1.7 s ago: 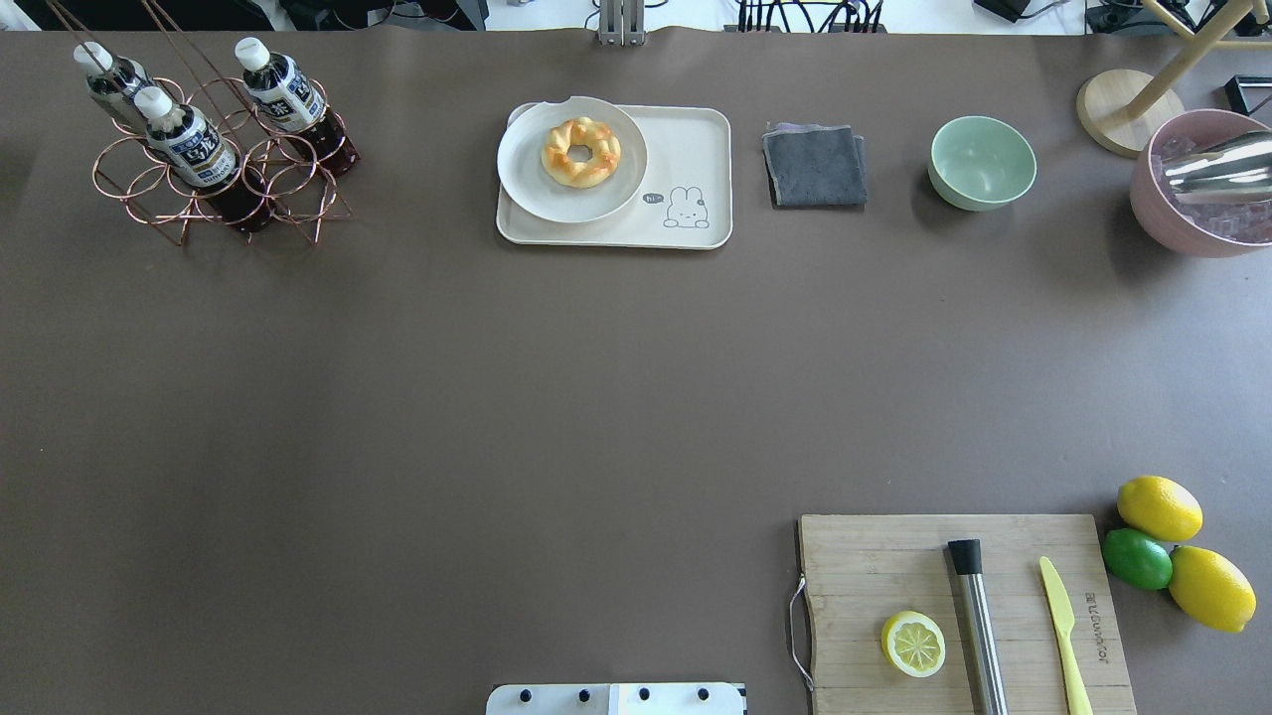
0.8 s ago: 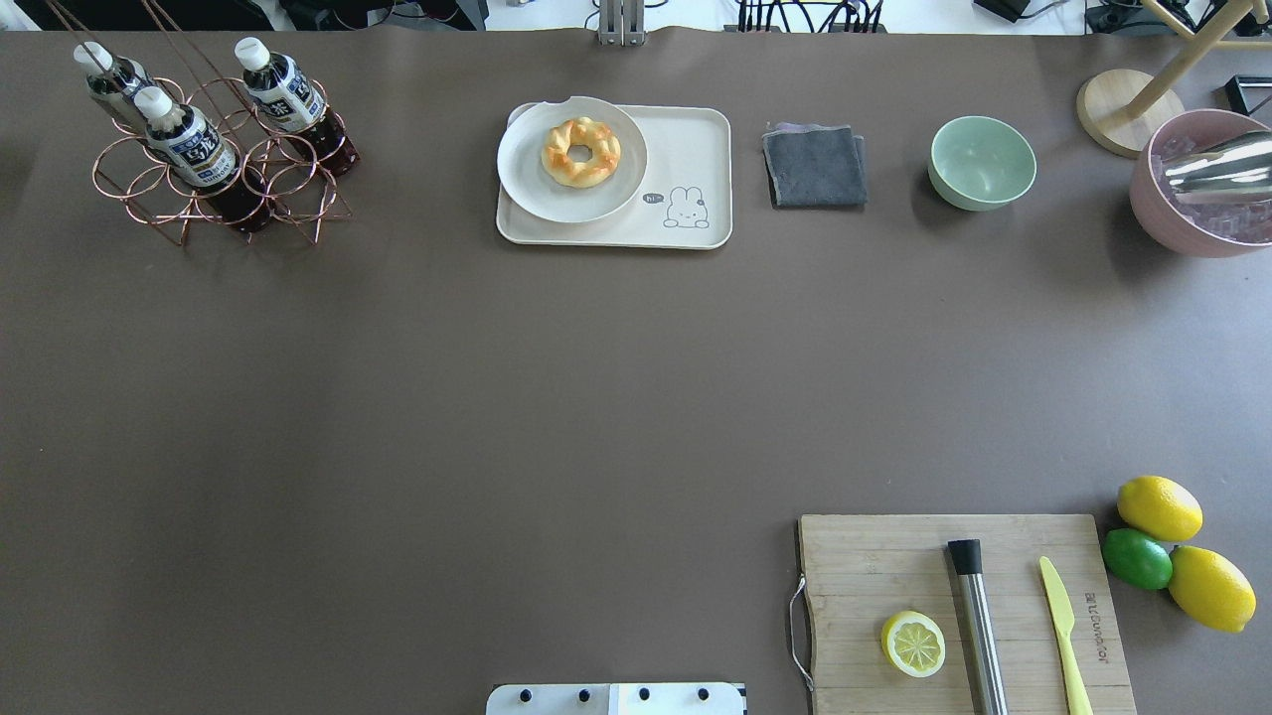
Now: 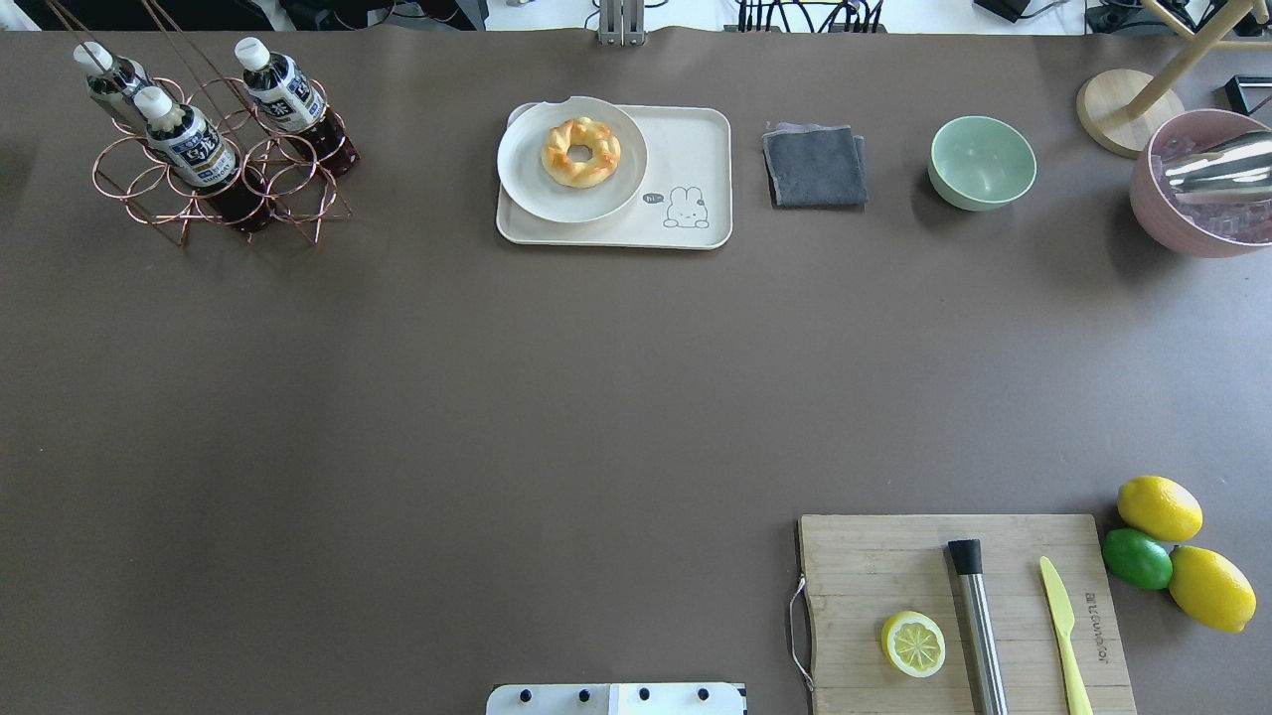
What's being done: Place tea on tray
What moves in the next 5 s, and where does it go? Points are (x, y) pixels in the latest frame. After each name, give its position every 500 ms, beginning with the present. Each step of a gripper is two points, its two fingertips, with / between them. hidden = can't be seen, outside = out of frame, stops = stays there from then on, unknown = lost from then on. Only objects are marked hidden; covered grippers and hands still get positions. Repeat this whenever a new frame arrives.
robot's left gripper: outside outside outside outside outside (43, 147)/(132, 149) (85, 116)/(176, 127) (70, 109)/(160, 123) (83, 121)/(163, 136) (98, 98)/(181, 112) (107, 93)/(182, 105)

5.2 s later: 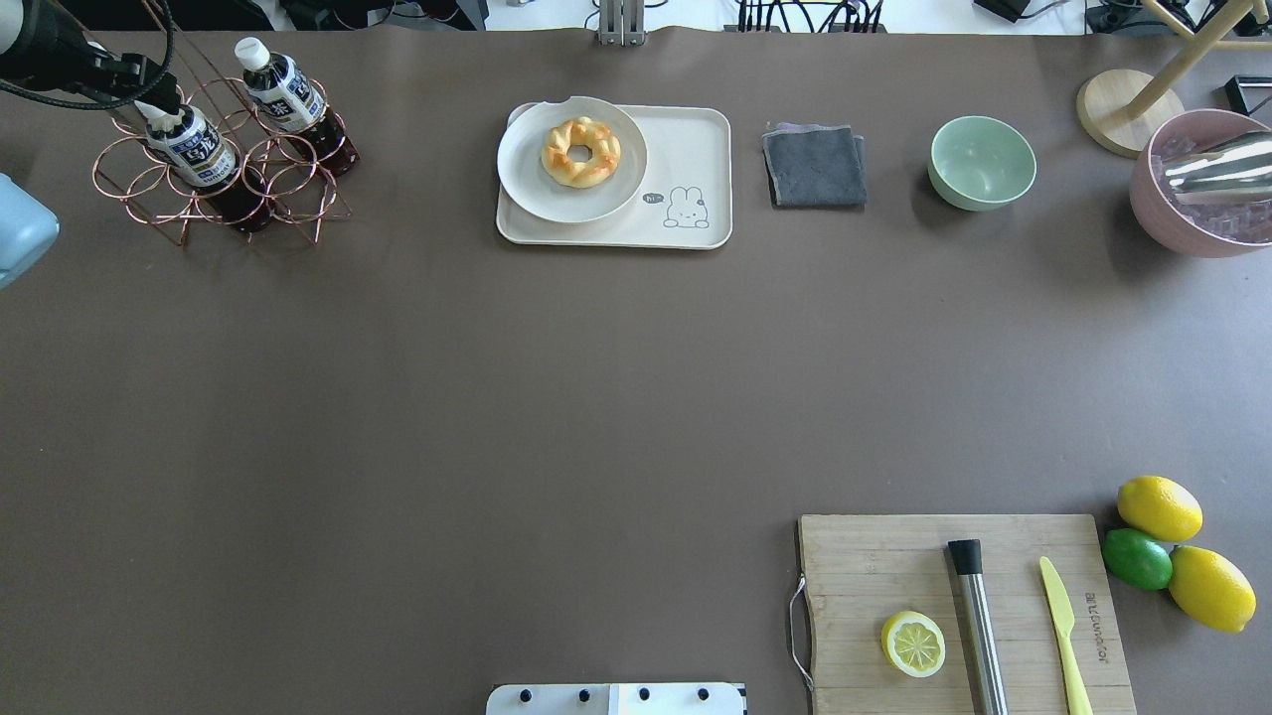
tea bottle with white cap: (207, 163) (207, 163) (207, 163) (207, 163) (207, 163) (200, 154) (164, 117) (104, 76) (141, 119) (371, 236) (469, 296)
robot's left gripper: (114, 95)/(180, 106) (119, 94)/(181, 105) (128, 91)/(188, 102) (128, 97)/(185, 107) (133, 103)/(184, 111) (144, 97)/(172, 101) (97, 48)/(127, 51) outside (1, 10)/(41, 12) (276, 156)/(314, 156) (490, 263)/(528, 263)

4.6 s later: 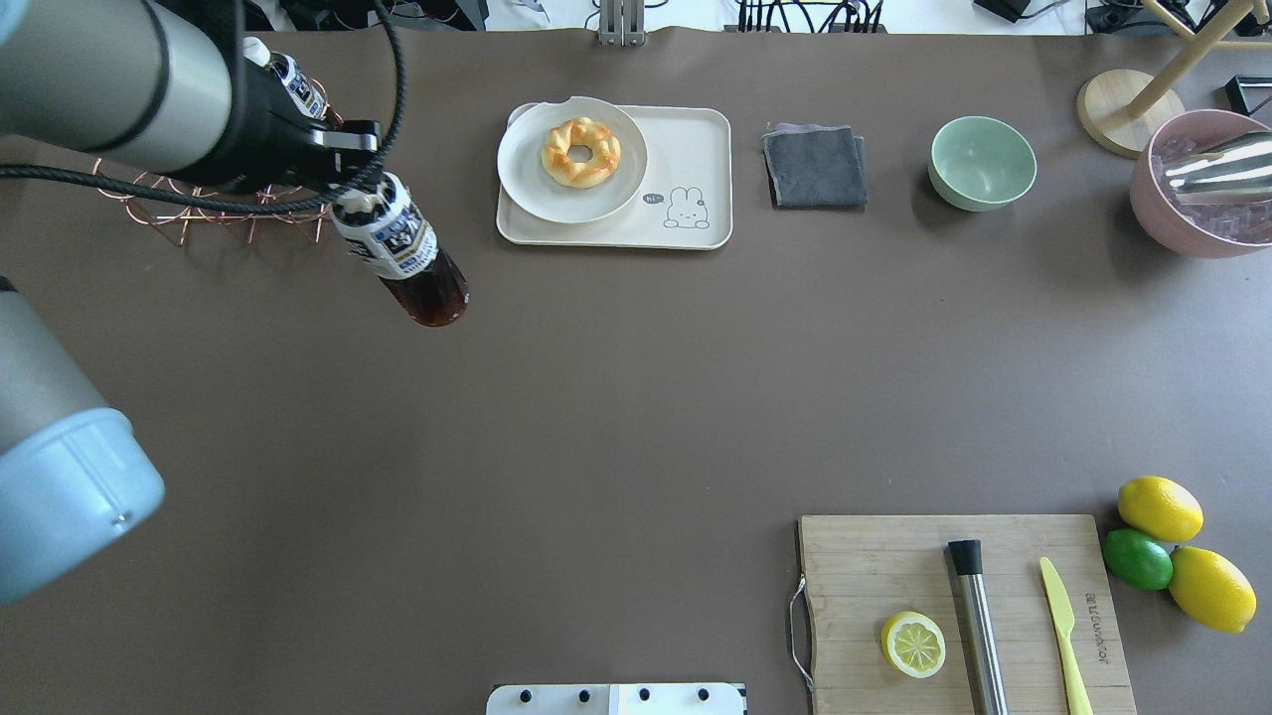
tea bottle with white cap: (403, 252) (480, 303) (556, 354) (608, 389) hidden hidden (610, 401) stops
robot's left gripper: (309, 170)/(347, 171) (505, 273)/(543, 273) (556, 317)/(592, 317) (582, 361)/(615, 362) (585, 369)/(619, 371) (570, 366)/(632, 369) (494, 302)/(590, 306) (392, 232)/(483, 229) (181, 237)/(273, 228) outside outside
robot's right gripper: outside outside outside outside outside outside outside outside (1265, 130)/outside (984, 137)/(1070, 135) (715, 179)/(811, 179)

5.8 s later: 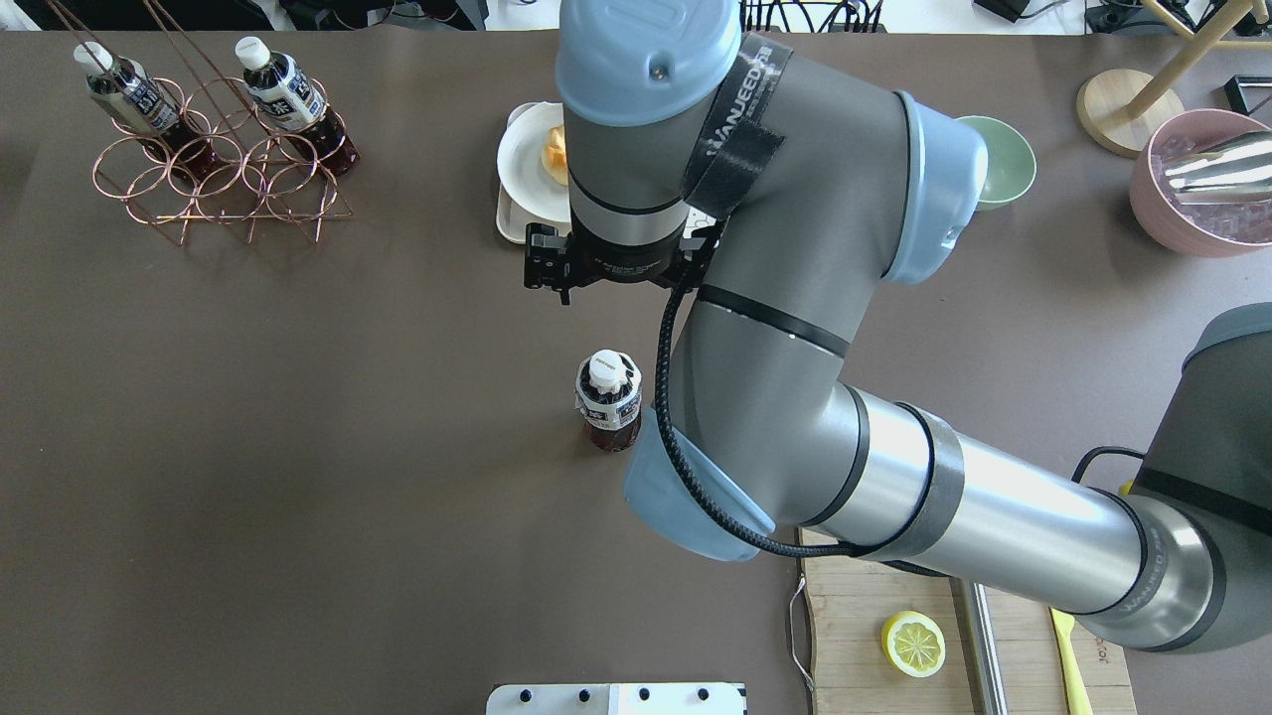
tea bottle with white cap: (610, 401) (610, 401) (610, 401) (610, 401) (610, 401) (604, 388) (613, 334) (670, 226) (692, 163) (701, 124) (693, 125)
robot's right gripper: (573, 297)/(672, 297) (534, 338)/(632, 336) (548, 350)/(640, 345) (570, 352)/(644, 348) (568, 369)/(636, 364) (583, 369)/(617, 367) (592, 308)/(626, 308) (652, 193)/(686, 193) (690, 86)/(722, 85) (694, 71)/(723, 70) (683, 76)/(712, 75)

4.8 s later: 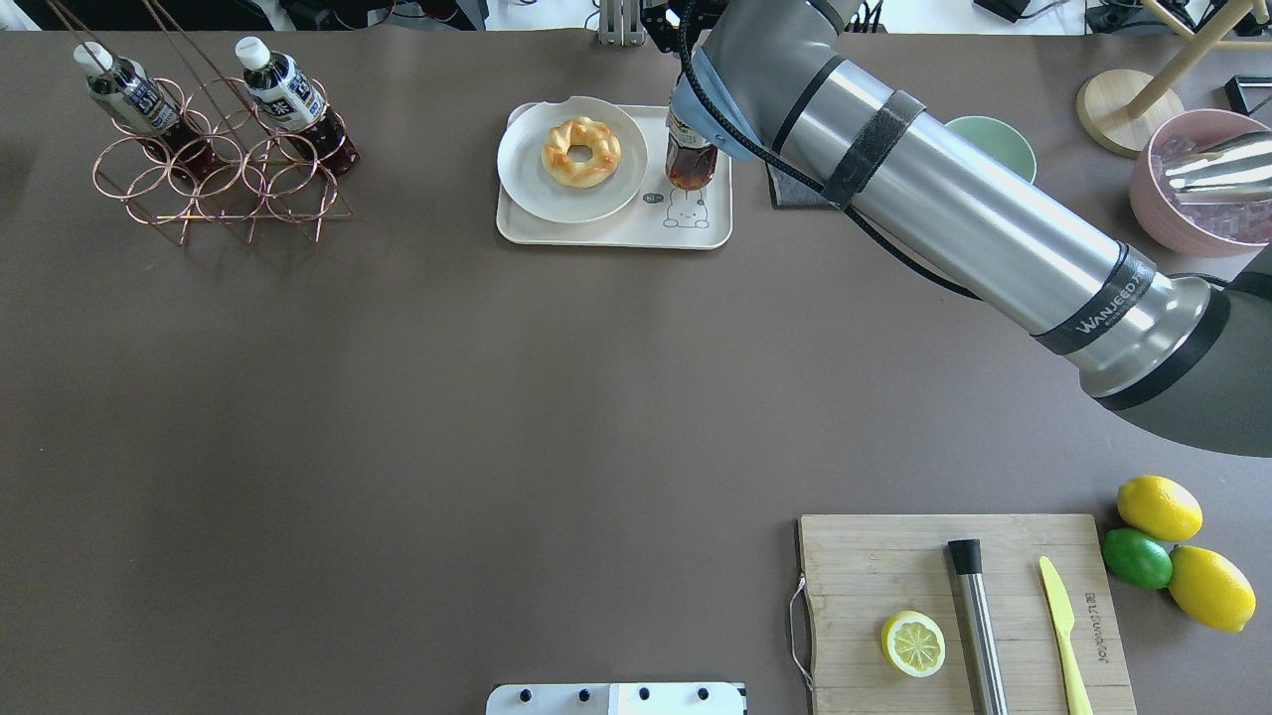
robot's right gripper: (684, 73)/(713, 72) (683, 86)/(711, 85) (674, 85)/(718, 83) (656, 45)/(744, 45) (804, 73)/(905, 71) (1150, 173)/(1250, 153) outside outside outside stops

